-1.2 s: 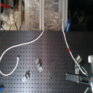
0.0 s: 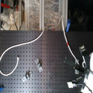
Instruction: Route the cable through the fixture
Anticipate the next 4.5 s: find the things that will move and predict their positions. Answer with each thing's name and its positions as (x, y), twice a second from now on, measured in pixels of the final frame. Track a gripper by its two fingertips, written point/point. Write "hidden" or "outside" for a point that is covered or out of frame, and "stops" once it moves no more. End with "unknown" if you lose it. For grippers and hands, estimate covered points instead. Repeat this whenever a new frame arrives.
robot's right gripper: (80, 69)/(80, 68) (77, 66)/(78, 66) (73, 66)/(74, 66) (72, 66)/(73, 65) (72, 64)/(73, 64) (73, 63)/(73, 63) (73, 63)/(73, 63) (71, 62)/(71, 62) (68, 62)/(68, 62) (66, 63)/(67, 63)

